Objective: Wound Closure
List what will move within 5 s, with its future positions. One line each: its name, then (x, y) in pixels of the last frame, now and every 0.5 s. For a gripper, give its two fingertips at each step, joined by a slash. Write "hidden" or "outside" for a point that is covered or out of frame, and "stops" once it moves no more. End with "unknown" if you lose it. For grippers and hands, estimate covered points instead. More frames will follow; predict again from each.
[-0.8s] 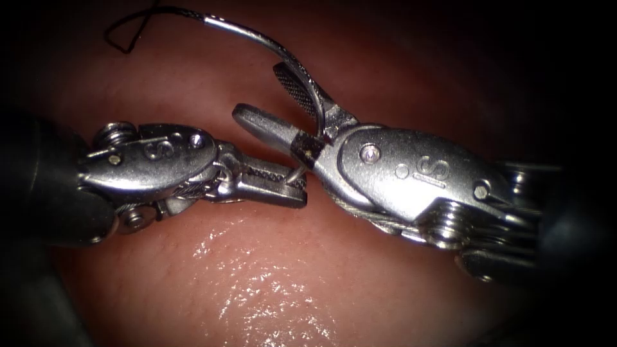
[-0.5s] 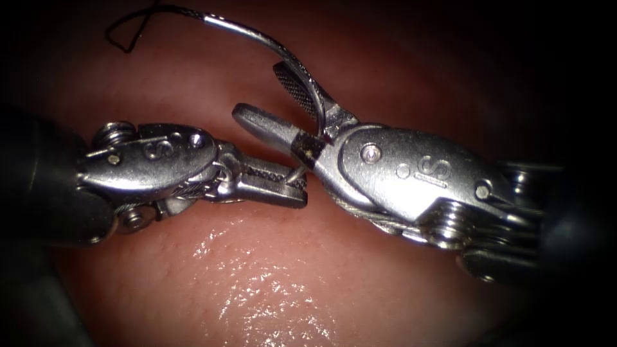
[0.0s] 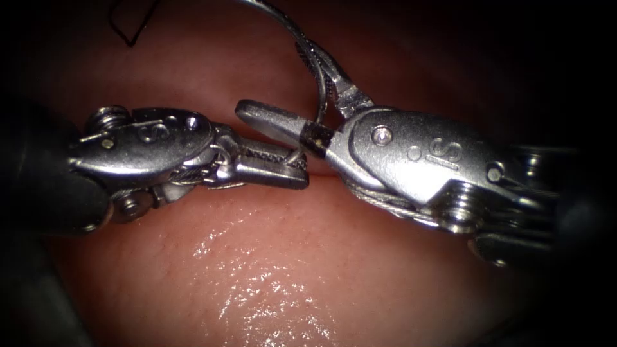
curved suture needle: (293, 64) (300, 55) (299, 51) (292, 66) (286, 80) (284, 81) (285, 79) (288, 91) (293, 94) (305, 100) (330, 115)
black suture thread: (133, 19) (140, 15) (143, 12) (153, 27) (160, 40) (160, 40) (162, 39) (156, 48) (159, 46) (174, 40) (205, 46)
left gripper: (305, 158)/(308, 179) (314, 140)/(321, 157) (312, 123)/(324, 139) (300, 126)/(316, 142) (290, 131)/(306, 147) (287, 128)/(304, 146) (286, 124)/(304, 142) (288, 123)/(305, 142) (259, 106)/(306, 153) (225, 84)/(303, 171) (242, 79)/(303, 170)
right gripper: (239, 108)/(300, 41) (261, 99)/(324, 35) (274, 95)/(340, 35) (270, 96)/(338, 41) (270, 97)/(339, 44) (266, 86)/(338, 38) (263, 81)/(336, 37) (272, 69)/(308, 50) (285, 65)/(310, 52) (297, 69)/(319, 58) (320, 80)/(340, 67)

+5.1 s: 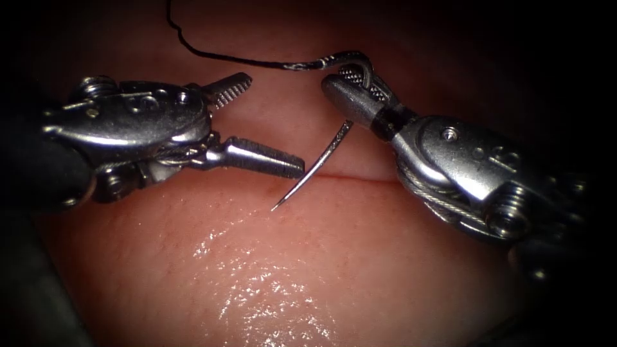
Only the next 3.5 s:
curved suture needle: (335, 119) (337, 141) (342, 150) (337, 146) (295, 134) (247, 117) (208, 97) (170, 77)
black suture thread: (212, 48) (222, 50) (232, 61) (219, 81) (185, 98) (161, 101) (147, 98) (133, 95)
left gripper: (248, 79)/(303, 169) (264, 100)/(287, 190) (252, 131)/(264, 190) (236, 164)/(240, 193) (220, 179)/(221, 192) (208, 183)/(208, 192) (197, 186)/(197, 196) (186, 190)/(187, 199)
right gripper: (325, 83)/(344, 68) (316, 110)/(330, 94) (315, 113)/(326, 97) (308, 110)/(316, 90) (267, 99)/(273, 78) (221, 83)/(227, 63) (185, 66)/(190, 46) (149, 49)/(153, 29)

